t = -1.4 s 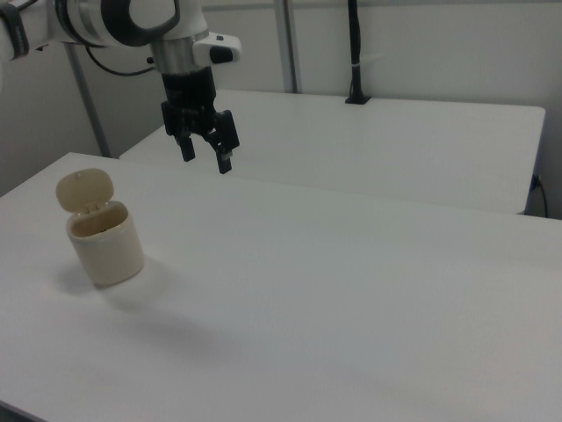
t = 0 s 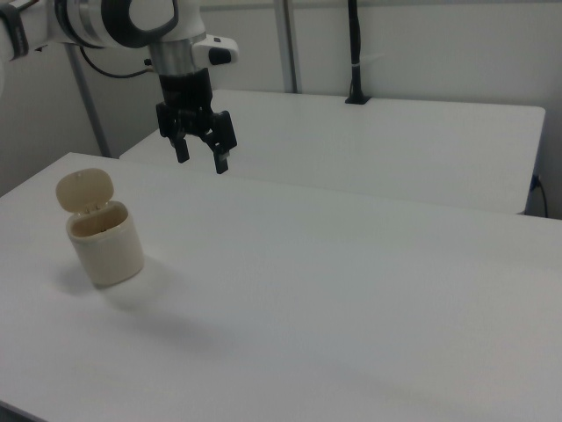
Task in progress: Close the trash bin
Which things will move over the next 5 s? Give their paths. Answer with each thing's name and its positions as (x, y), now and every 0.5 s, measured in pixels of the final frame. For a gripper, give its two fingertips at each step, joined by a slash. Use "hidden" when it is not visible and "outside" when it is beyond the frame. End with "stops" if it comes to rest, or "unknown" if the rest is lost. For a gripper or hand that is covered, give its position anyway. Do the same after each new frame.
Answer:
cream trash bin lid: (85, 190) (85, 190) (85, 190) (85, 190) (85, 190) (85, 190) (87, 193) (88, 198) (92, 206) (96, 215) (97, 217)
gripper: (222, 171)/(187, 162) (217, 173)/(187, 168) (174, 168)/(174, 168) (120, 153)/(119, 154) (88, 139)/(88, 139) (87, 149)/(87, 149) (85, 169)/(85, 169) (83, 185)/(82, 185) (97, 201)/(96, 201) (102, 220)/(102, 220) (105, 226)/(105, 226)

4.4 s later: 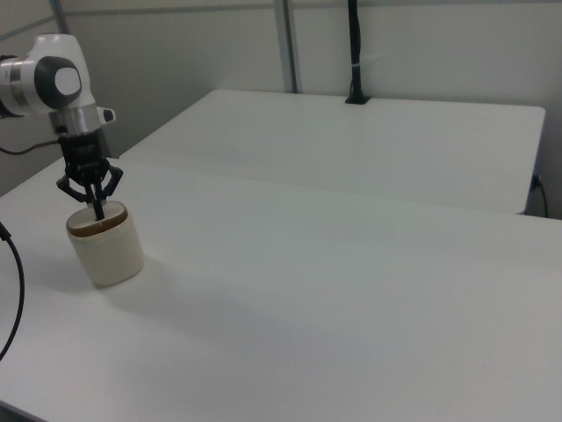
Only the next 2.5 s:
gripper: (102, 217)/(101, 217) (106, 226)/(105, 226) (105, 224)/(105, 224) (120, 188)/(119, 188) (181, 172)/(153, 172) (214, 172)/(175, 164)

